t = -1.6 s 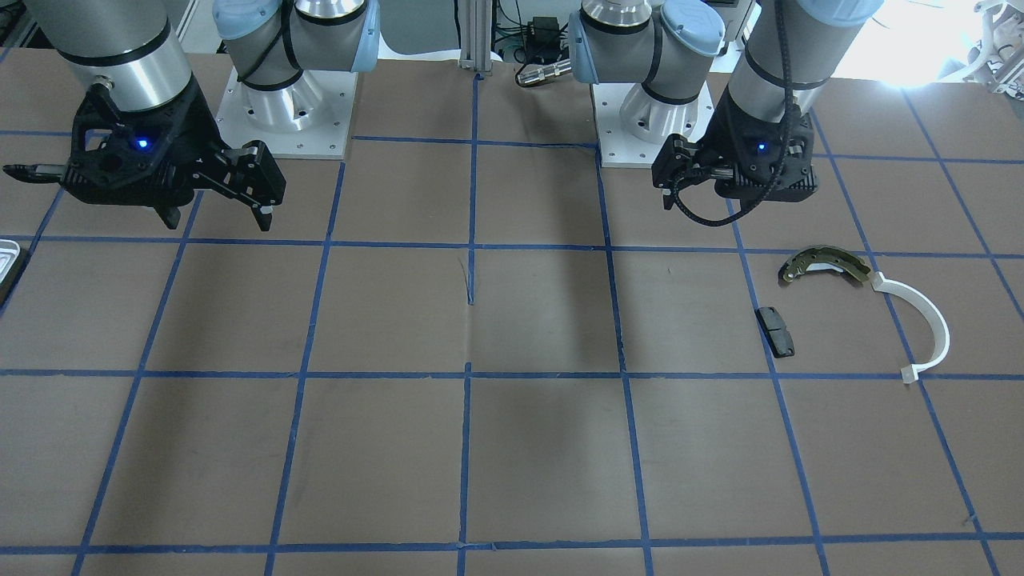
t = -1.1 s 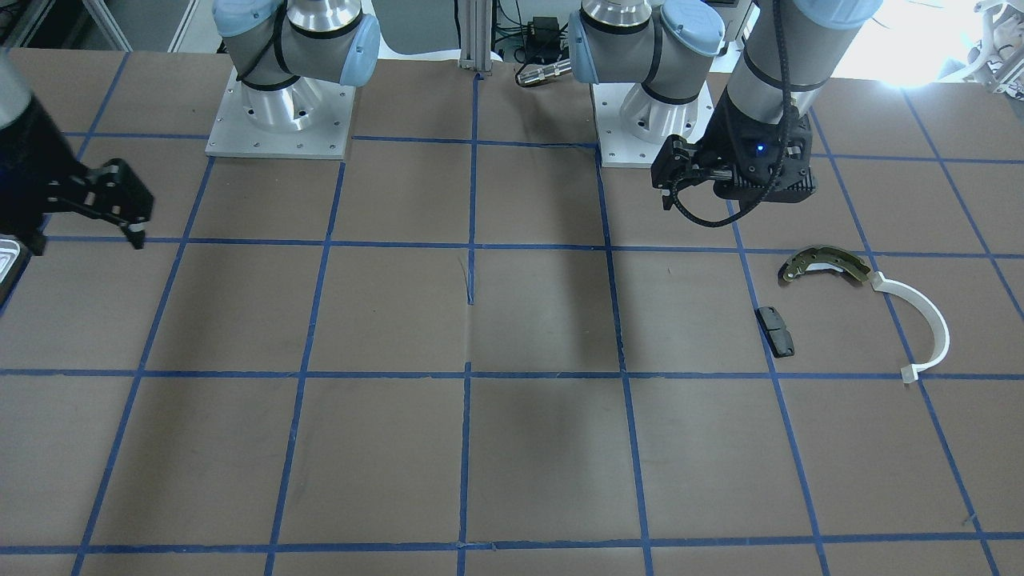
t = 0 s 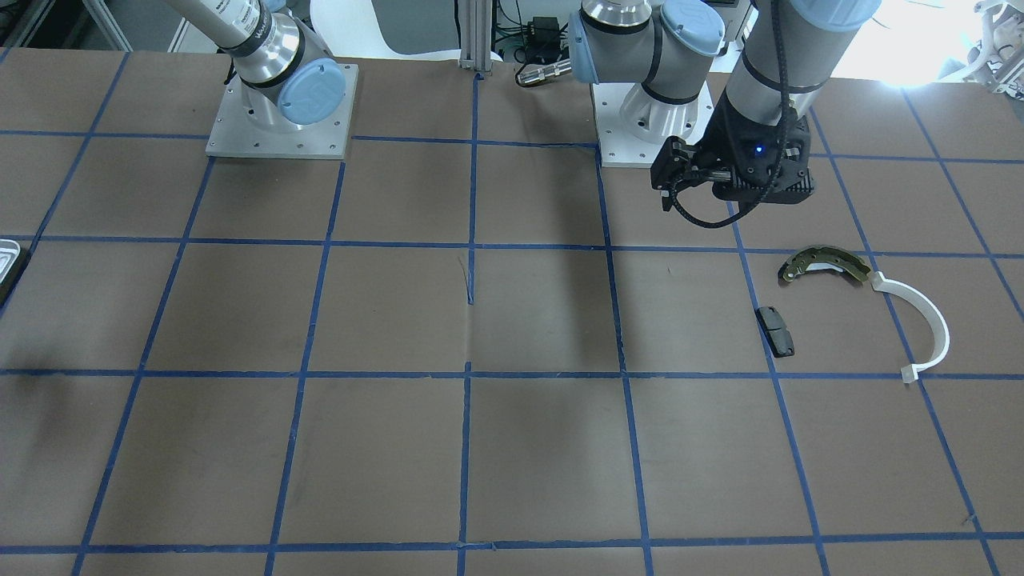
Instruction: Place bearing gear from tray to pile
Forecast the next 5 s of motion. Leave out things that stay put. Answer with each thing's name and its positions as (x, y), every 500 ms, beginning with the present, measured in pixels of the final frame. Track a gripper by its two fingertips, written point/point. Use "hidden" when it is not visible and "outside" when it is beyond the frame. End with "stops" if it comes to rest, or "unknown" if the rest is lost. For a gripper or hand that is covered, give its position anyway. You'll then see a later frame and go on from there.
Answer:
robot's left gripper: (737, 211)/(667, 208) (736, 213)/(666, 209) (736, 213)/(666, 210) (736, 213)/(667, 210) (737, 213)/(668, 210) (739, 212)/(669, 209) (741, 214)/(671, 211) (743, 219)/(675, 217) (744, 227)/(676, 226) (743, 241)/(676, 241) (704, 273)/(639, 275)
robot's right gripper: outside outside outside outside outside outside (220, 391)/(201, 395) (424, 367)/(407, 366) (509, 342)/(494, 340) (522, 349)/(475, 345) (410, 366)/(343, 361)

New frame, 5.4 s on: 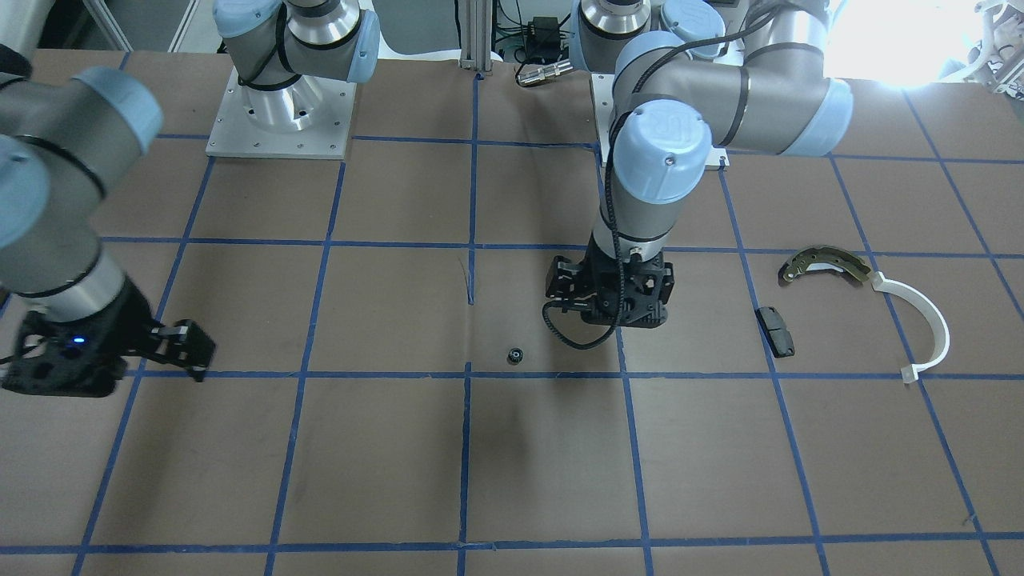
robot's left gripper: (632, 312)/(568, 308) (568, 341)/(509, 331) (548, 360)/(500, 350) (541, 363)/(500, 354) (530, 361)/(513, 358) (582, 370)/(563, 366) (752, 376)/(731, 375) (828, 355)/(809, 354) (845, 338)/(827, 338) (838, 329)/(821, 329) (826, 322)/(810, 322)
robot's right gripper: (198, 373)/(124, 370) outside outside outside outside outside outside outside outside outside outside

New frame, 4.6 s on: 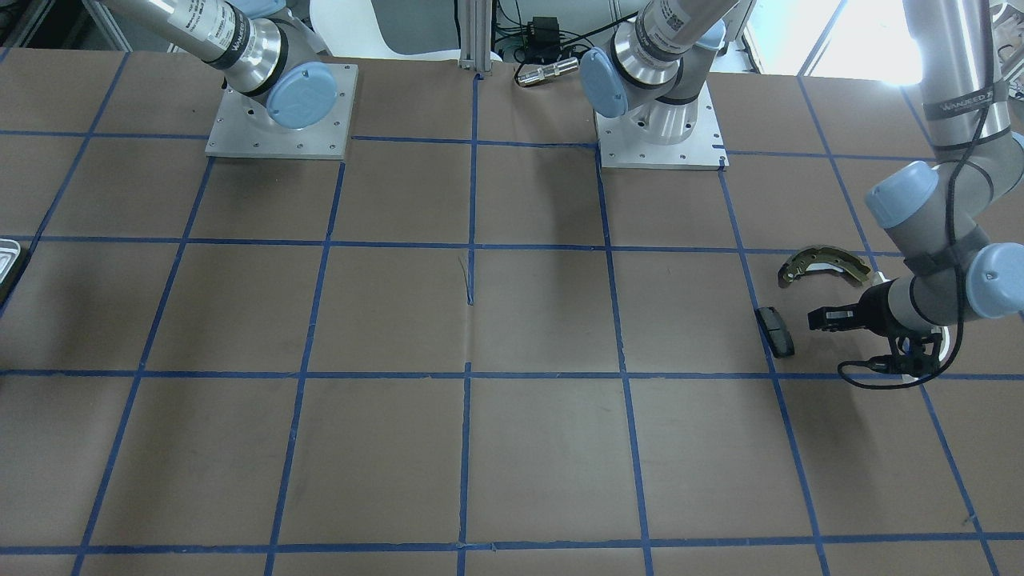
robot's left gripper: (835, 327)/(818, 327) (825, 322)/(809, 322) (831, 321)/(806, 321) (867, 327)/(815, 327) (882, 344)/(821, 343) (818, 353)/(753, 351) (731, 351)/(666, 348) (626, 346)/(562, 342) (536, 348)/(478, 338) (514, 333)/(460, 321) (504, 331)/(456, 319)
robot's right gripper: outside outside (54, 390)/(33, 392) (291, 388)/(273, 387) (433, 343)/(417, 342) (468, 319)/(453, 318) (415, 352)/(358, 352) (279, 353)/(193, 358) (274, 274)/(182, 267) (283, 265)/(191, 258) (294, 268)/(204, 264)

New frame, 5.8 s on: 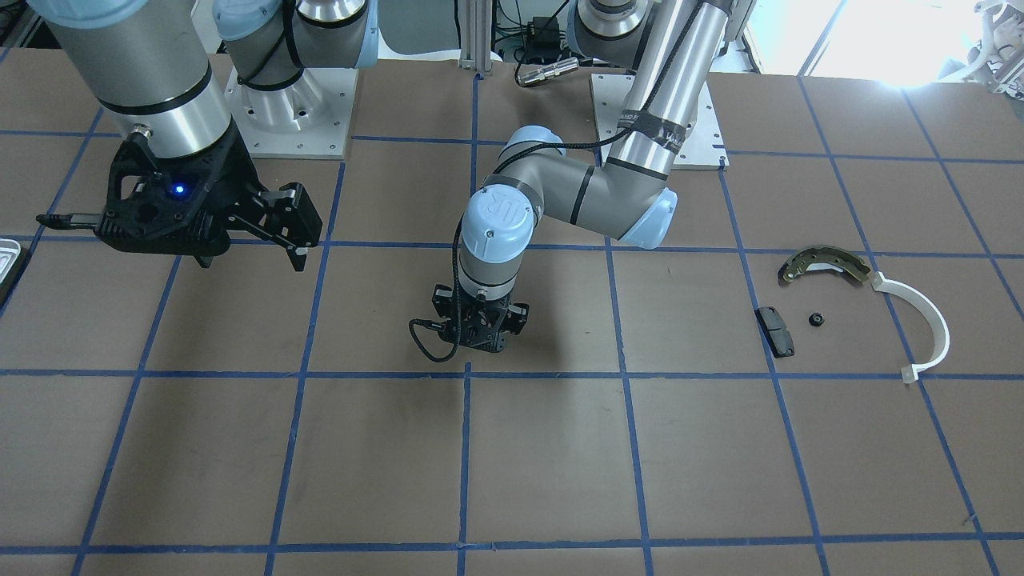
robot's left gripper: (493, 334)/(456, 326) (483, 337)/(468, 334) (549, 359)/(534, 356) (730, 360)/(714, 359) (842, 332)/(827, 331) (856, 316)/(842, 315) (843, 315)/(830, 314) (842, 318)/(829, 317) (856, 318)/(822, 316) (894, 319)/(839, 313) (894, 303)/(825, 295)

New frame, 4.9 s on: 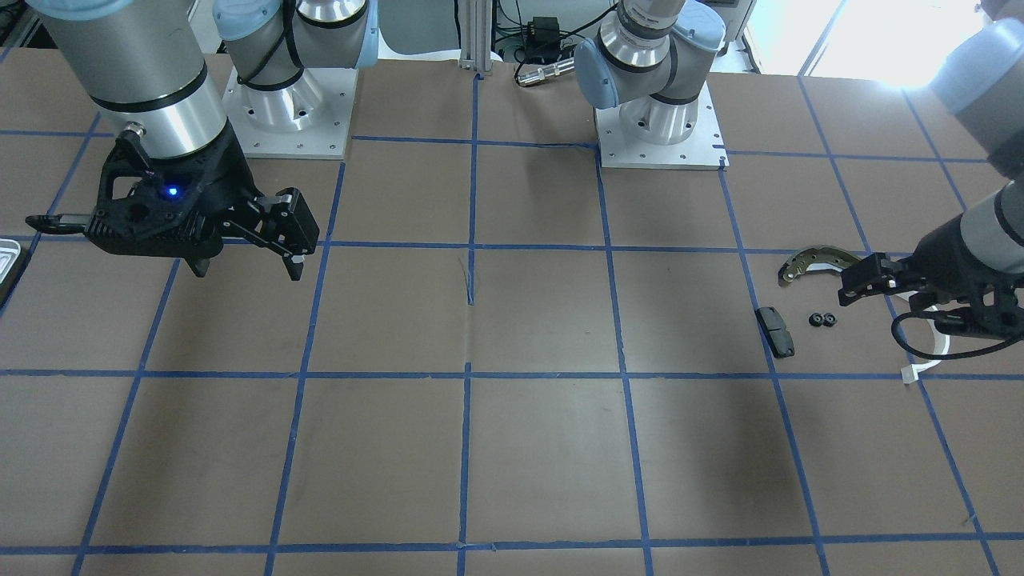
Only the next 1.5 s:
robot's left gripper: (906, 308)/(841, 302) (814, 276)/(738, 265) (746, 238)/(671, 228) (736, 227)/(664, 218)

